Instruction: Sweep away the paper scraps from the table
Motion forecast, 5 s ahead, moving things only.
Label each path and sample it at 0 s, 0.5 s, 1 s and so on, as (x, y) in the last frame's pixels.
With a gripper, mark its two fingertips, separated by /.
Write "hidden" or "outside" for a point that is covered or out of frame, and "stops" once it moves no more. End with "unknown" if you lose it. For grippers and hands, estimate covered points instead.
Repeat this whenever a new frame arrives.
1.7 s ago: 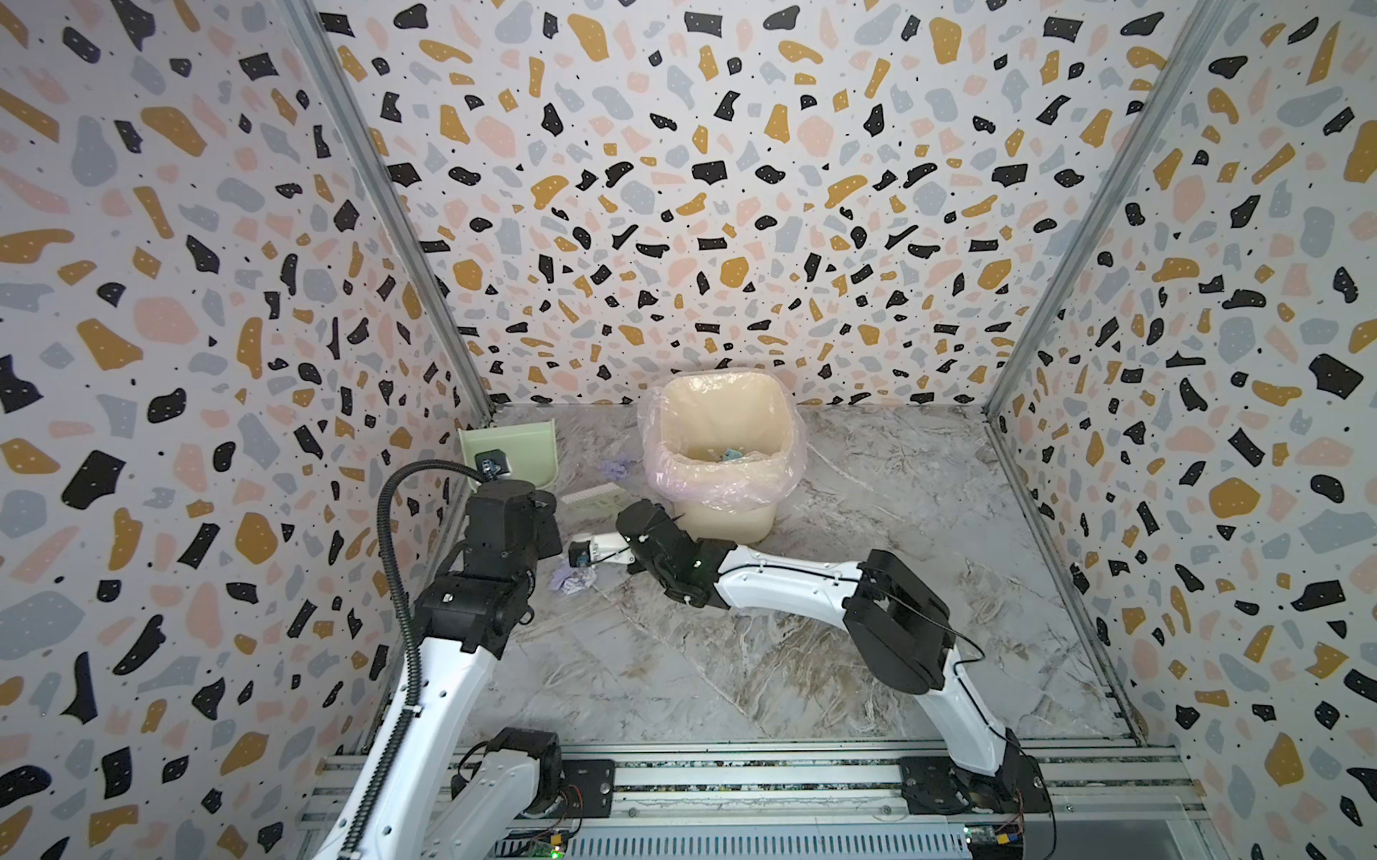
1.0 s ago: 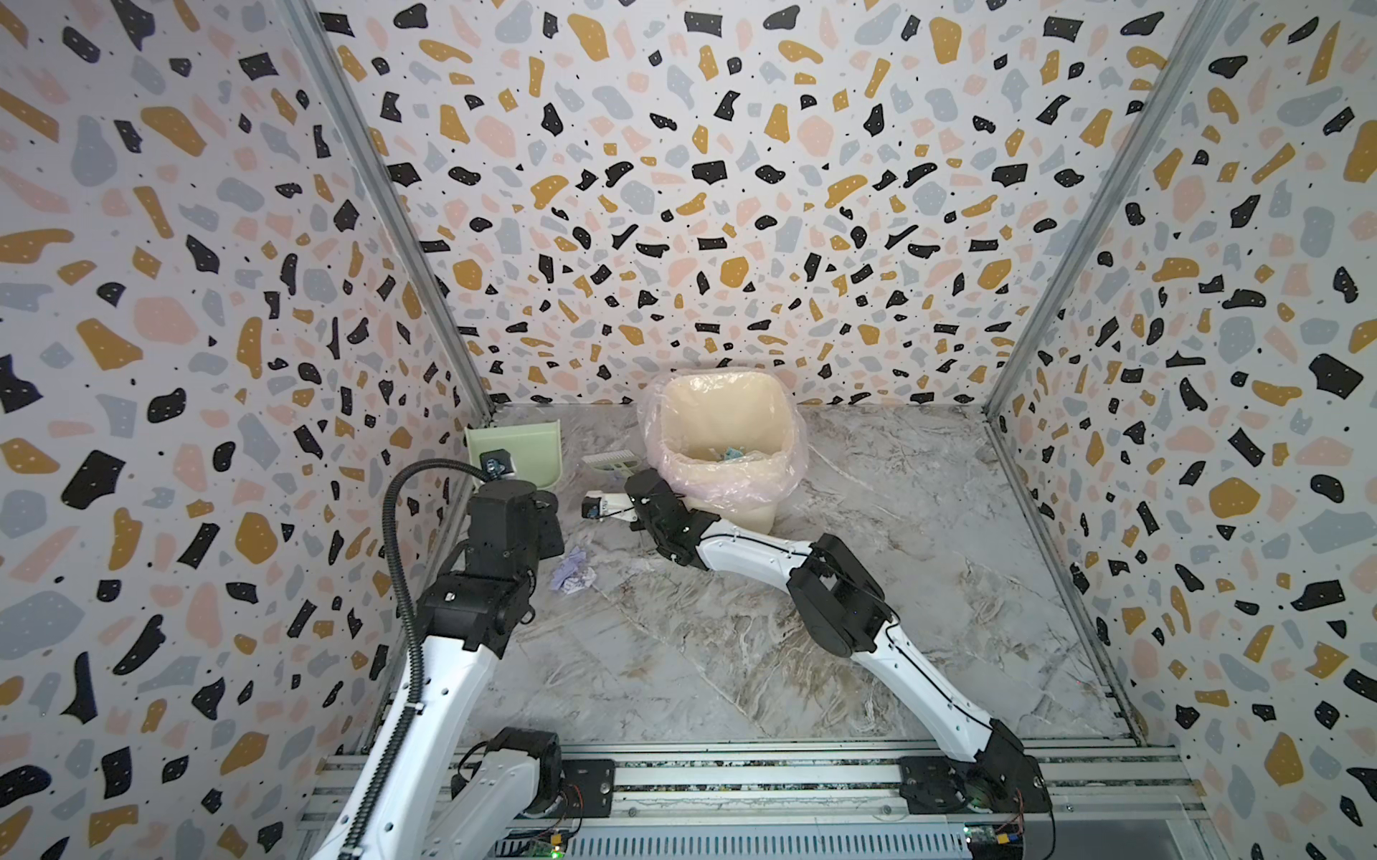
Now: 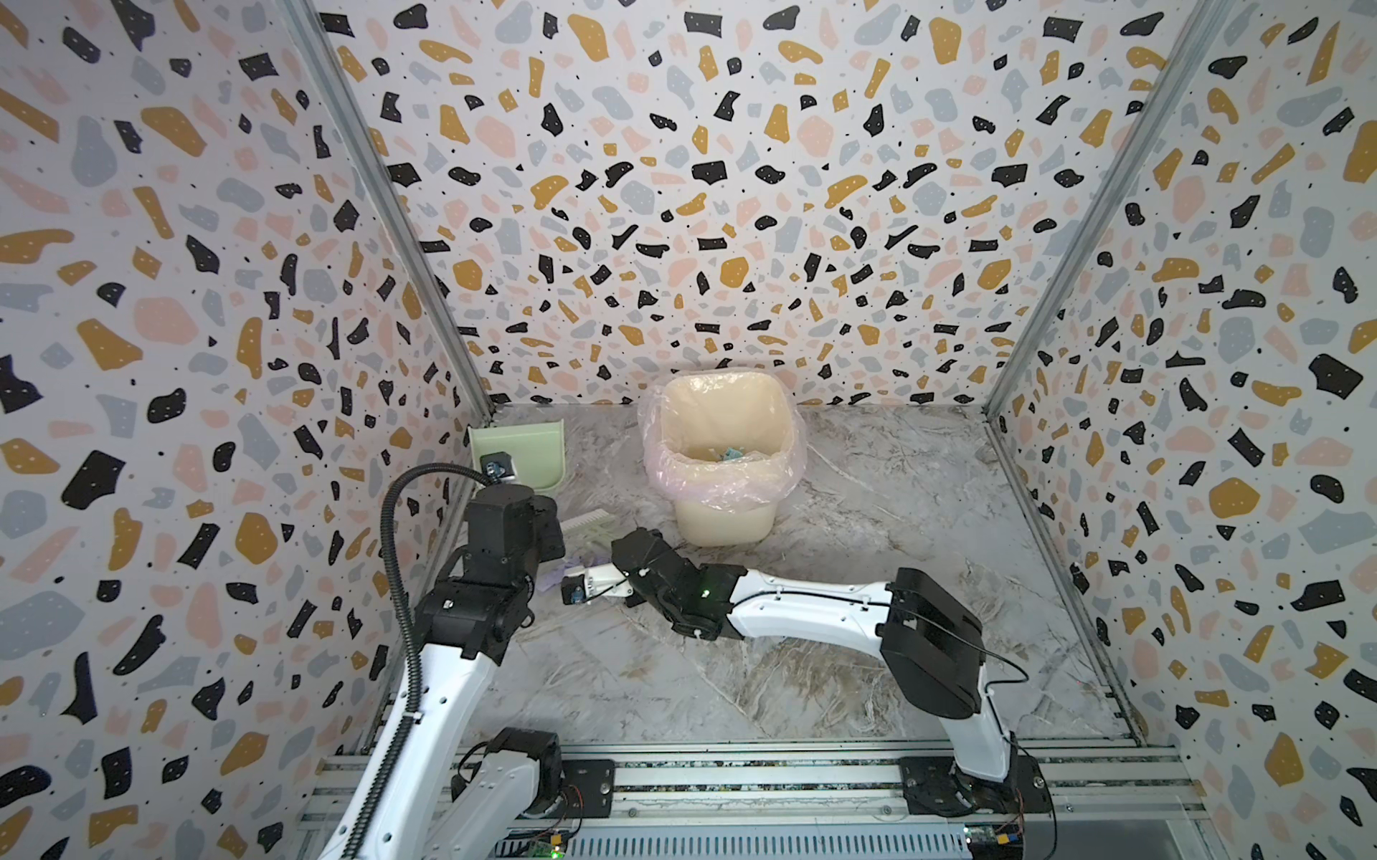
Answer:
green dustpan: (516, 460) (516, 458) (516, 457) (514, 454) (509, 451) (508, 451) (510, 453) (516, 456) (549, 465) (615, 484) (682, 520)
green hand brush: (587, 529) (591, 539) (594, 549) (598, 562) (580, 590) (559, 608) (611, 602) (704, 606) (781, 587) (820, 588) (863, 580)
cream bin with plastic liner: (723, 454) (723, 454) (723, 454) (723, 454) (723, 454) (723, 454) (723, 454) (723, 454) (723, 454) (732, 454) (755, 454)
purple paper scrap: (628, 587) (633, 591) (638, 595) (644, 597) (646, 596) (644, 600) (671, 599) (734, 587) (795, 603) (826, 617) (878, 602)
purple paper scrap: (568, 589) (572, 598) (576, 607) (579, 613) (582, 614) (591, 614) (629, 620) (712, 636) (762, 631) (796, 633) (807, 634)
white and purple paper scrap: (589, 593) (597, 602) (604, 612) (609, 617) (609, 618) (610, 618) (643, 618) (723, 621) (788, 627) (826, 631) (837, 634)
robot's left gripper: (521, 514)/(533, 511) (520, 516)/(532, 513) (523, 516)/(535, 513) (515, 505)/(528, 502) (513, 507)/(526, 504) (511, 507)/(524, 504) (513, 508)/(526, 506) (519, 510)/(531, 507) (540, 512)/(552, 510) (604, 533)/(615, 534) (659, 567)/(669, 571)
robot's right gripper: (617, 539)/(617, 536) (616, 562)/(615, 560) (656, 579)/(655, 575) (647, 549)/(649, 545) (612, 577)/(614, 577) (574, 584)/(577, 584) (635, 585)/(638, 586) (736, 593)/(738, 594) (812, 577)/(815, 579) (826, 581)/(830, 582) (879, 573)/(882, 574)

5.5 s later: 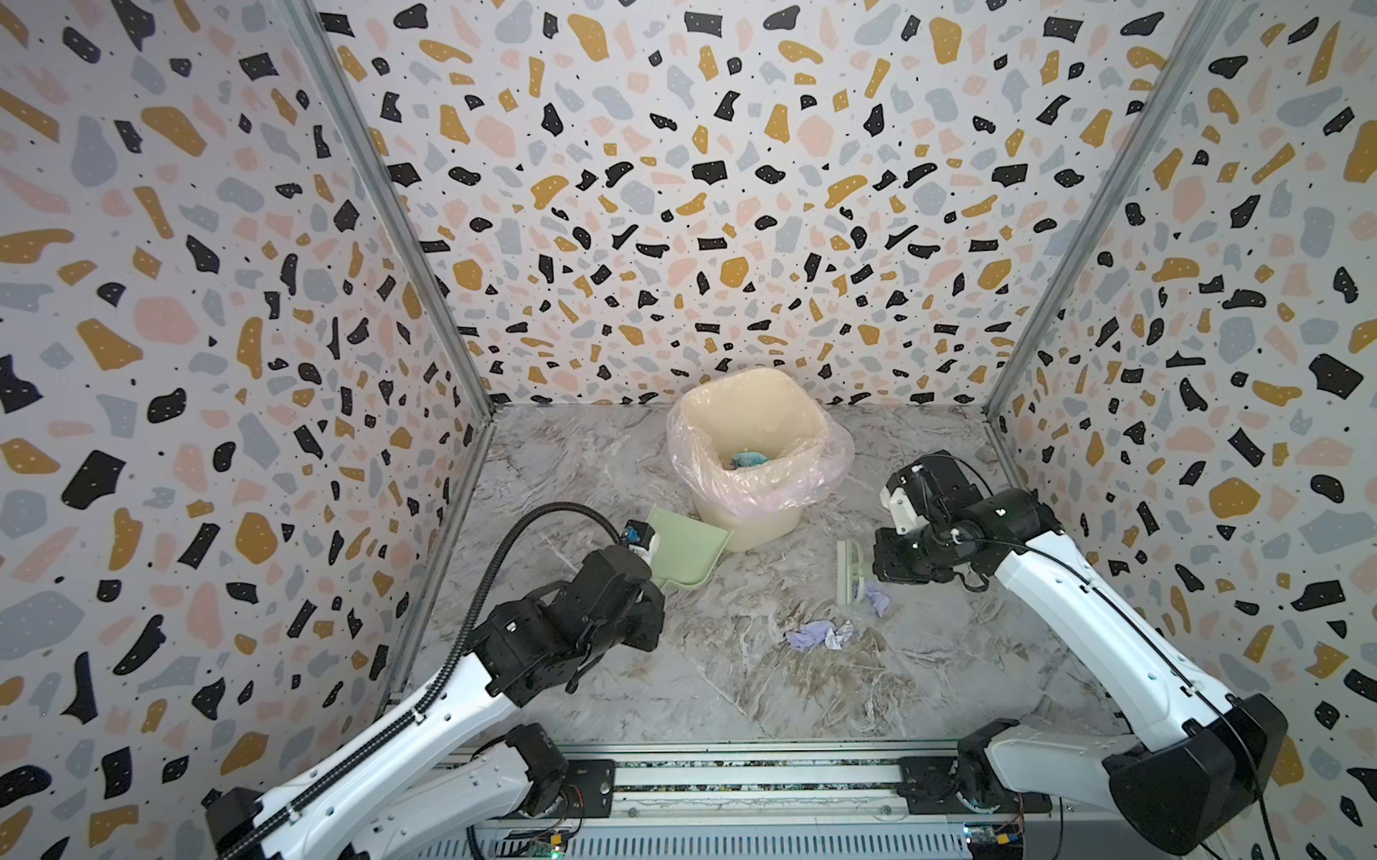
green dustpan: (680, 553) (731, 630) (748, 660) (756, 680) (760, 682) (762, 682) (762, 682) (762, 682) (760, 679) (747, 677) (747, 677)
green hand brush: (854, 572) (852, 593) (862, 606) (854, 629) (866, 626) (837, 640) (827, 638) (803, 662) (820, 626) (800, 613) (768, 643)
purple paper scrap: (807, 634) (807, 634) (806, 635) (798, 636) (788, 636) (777, 632) (771, 631) (766, 628) (768, 628) (768, 628) (753, 660)
white and purple paper scrap: (837, 634) (837, 634) (840, 633) (826, 637) (815, 641) (803, 641) (793, 644) (772, 660) (764, 669) (770, 649) (758, 671)
robot's left gripper: (652, 598)/(663, 601) (687, 662)/(697, 668) (702, 688)/(710, 695) (707, 702)/(716, 710) (712, 705)/(720, 713) (713, 704)/(721, 712) (714, 703)/(722, 711) (713, 703)/(722, 711) stops
robot's right gripper: (873, 565)/(877, 566) (861, 589)/(865, 588) (870, 600)/(874, 599) (848, 619)/(851, 618) (863, 618)/(867, 617) (834, 634)/(837, 633) (830, 622)/(834, 620) (806, 661)/(809, 659) (817, 624)/(820, 622) (806, 602)/(809, 600) (774, 632)/(776, 629)

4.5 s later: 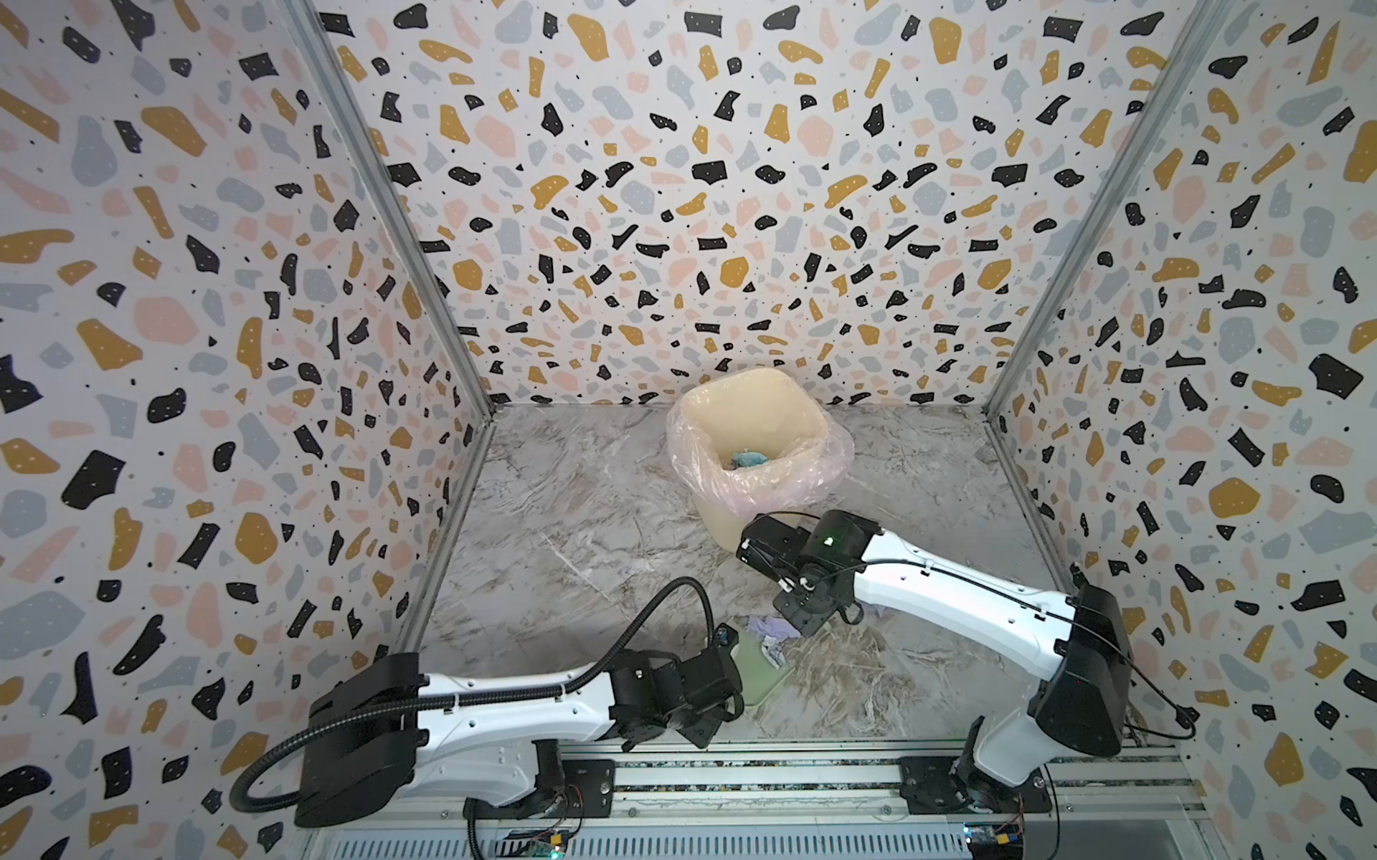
green dustpan: (747, 677) (747, 677) (747, 675) (743, 643) (736, 587) (701, 525) (676, 463) (692, 437) (707, 415) (713, 402) (722, 396)
green hand brush: (800, 613) (768, 643) (761, 650) (810, 605) (839, 598) (839, 596) (837, 599) (832, 608) (828, 615) stops
purple paper scrap: (768, 628) (753, 660) (748, 677) (743, 649) (736, 596) (703, 536) (673, 486) hidden hidden hidden hidden
white and purple paper scrap: (770, 649) (758, 671) (755, 681) (753, 655) (749, 602) (715, 542) (684, 490) hidden hidden hidden hidden
robot's left gripper: (705, 702)/(714, 709) (703, 704)/(712, 710) (704, 703)/(713, 709) (702, 682)/(712, 688) (700, 636)/(710, 641) (672, 583)/(684, 588) (635, 489)/(647, 493) (653, 440)/(663, 446) (681, 422)/(688, 431) (692, 419)/(694, 429) (699, 412)/(700, 423)
robot's right gripper: (806, 602)/(809, 600) (774, 632)/(776, 629) (773, 636)/(776, 633) (817, 601)/(820, 600) (858, 591)/(861, 591) (863, 589)/(866, 589) (871, 599)/(874, 599) (870, 603)/(873, 603) stops

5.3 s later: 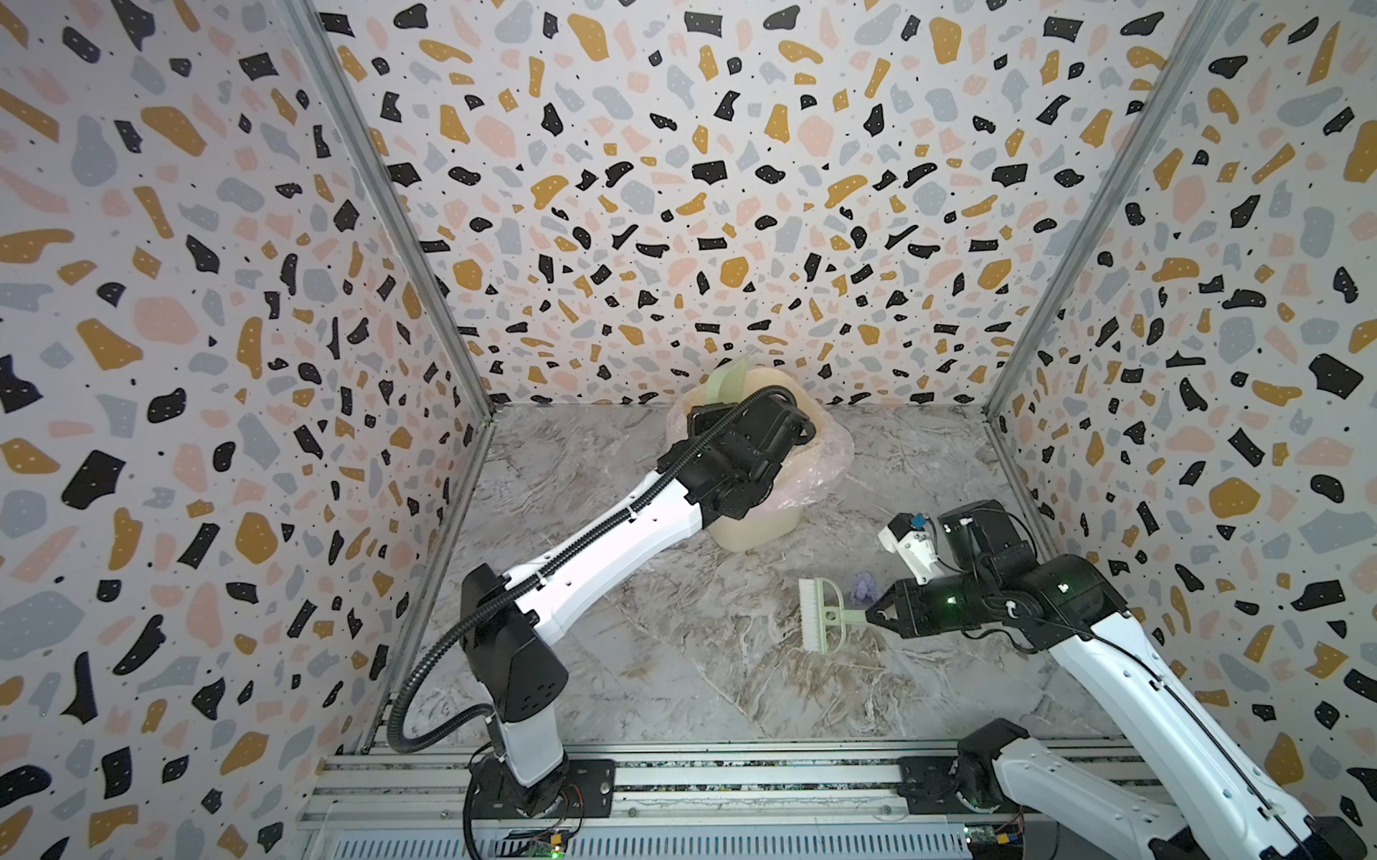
green dustpan: (727, 393) (742, 370) (781, 456) (813, 598) (788, 643) (777, 661) (763, 656) (766, 648) stops
green hand brush: (822, 615) (841, 611) (893, 589) (919, 574) (904, 576) (874, 596) (868, 596) (853, 596) (814, 610) (801, 615) (822, 593)
purple paper scrap: (865, 589) (865, 589) (865, 589) (871, 593) (869, 593) (832, 606) (818, 611) (818, 612) (795, 624) (782, 630) (775, 634)
robot's left gripper: (699, 409)/(700, 420) (712, 406)/(717, 416) (732, 496)/(741, 506) (758, 620)/(765, 631) (737, 669)/(745, 679) (723, 689)/(731, 698) (716, 682)/(724, 690) (720, 676)/(728, 683) stops
robot's right gripper: (866, 612)/(869, 612) (877, 609)/(880, 609) (914, 591)/(917, 591) (930, 575)/(934, 575) (907, 570)/(910, 570) (861, 588)/(864, 587) (875, 575)/(879, 574) (857, 577)/(860, 575) (818, 593)/(821, 591) (795, 610)/(798, 608) (832, 583)/(835, 581)

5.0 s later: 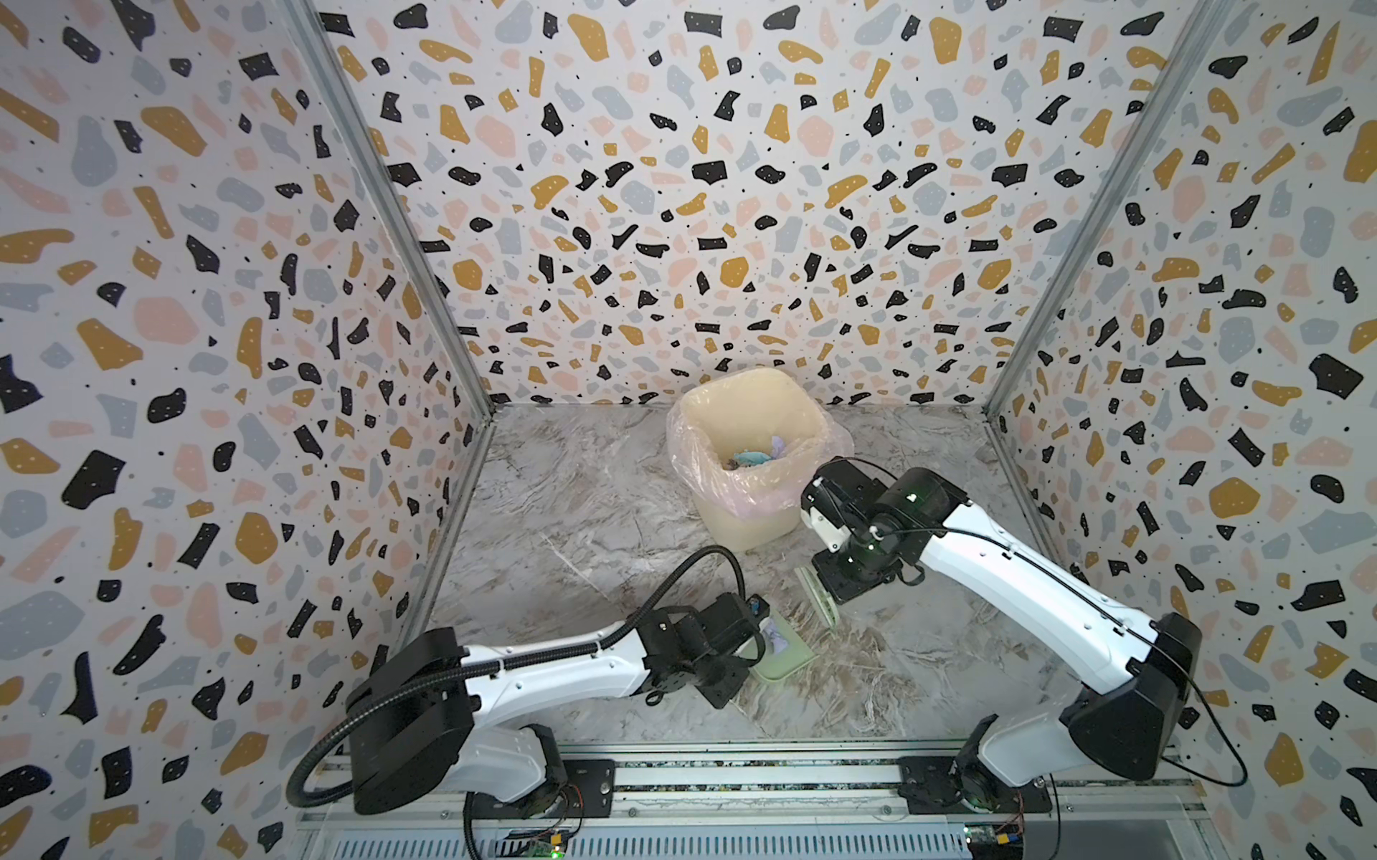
green dustpan: (772, 647) (776, 613) (757, 555) (692, 477) (680, 426) (701, 414) (714, 401) (723, 387) (695, 394) (633, 445) (629, 469)
green hand brush: (822, 593) (841, 583) (851, 579) (854, 576) (857, 575) (856, 580) (854, 584) (858, 582) (894, 551) (934, 531) (928, 546)
purple paper scrap: (775, 634) (771, 605) (749, 555) (689, 485) (681, 441) hidden hidden hidden hidden hidden hidden
robot's left gripper: (728, 668)/(735, 676) (728, 645)/(736, 654) (716, 598)/(726, 606) (654, 523)/(666, 529) (638, 461)/(650, 467) (655, 425)/(665, 434) (695, 428)/(700, 438) (698, 417)/(702, 428) (672, 428)/(680, 438) (605, 498)/(617, 501) (613, 530)/(625, 532)
robot's right gripper: (832, 582)/(835, 581) (860, 577)/(863, 576) (874, 575)/(878, 575) (882, 574)/(885, 575) (889, 572)/(892, 572) (890, 580)/(893, 580) (890, 583)/(893, 583) (890, 584)/(893, 585) (933, 555)/(937, 556) (965, 546)/(967, 548) (963, 573)/(964, 576)

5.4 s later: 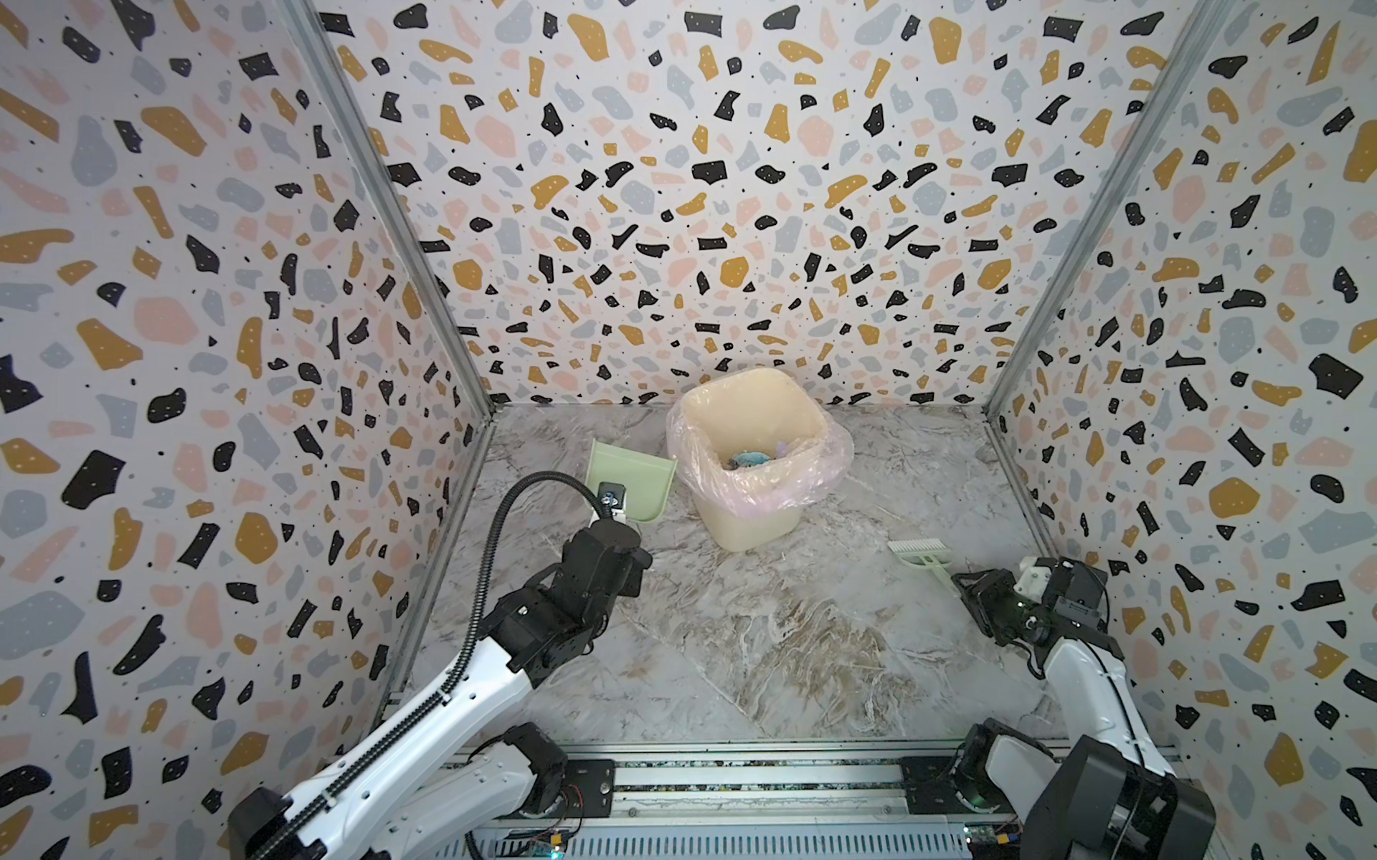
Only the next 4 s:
green dustpan: (626, 486) (614, 502) (591, 533) (592, 557) (596, 575) stops
robot's left gripper: (610, 536)/(622, 538) (607, 543)/(618, 543) (594, 580)/(604, 577) (591, 608)/(601, 604) (574, 586)/(608, 574) (527, 537)/(589, 525) stops
robot's right gripper: (960, 575)/(967, 593) (956, 579)/(971, 608) (937, 550)/(970, 581) (936, 549)/(973, 578) (938, 534)/(980, 561) (917, 500)/(970, 513) (891, 533)/(943, 532) (895, 531)/(949, 528) (904, 528)/(959, 528)

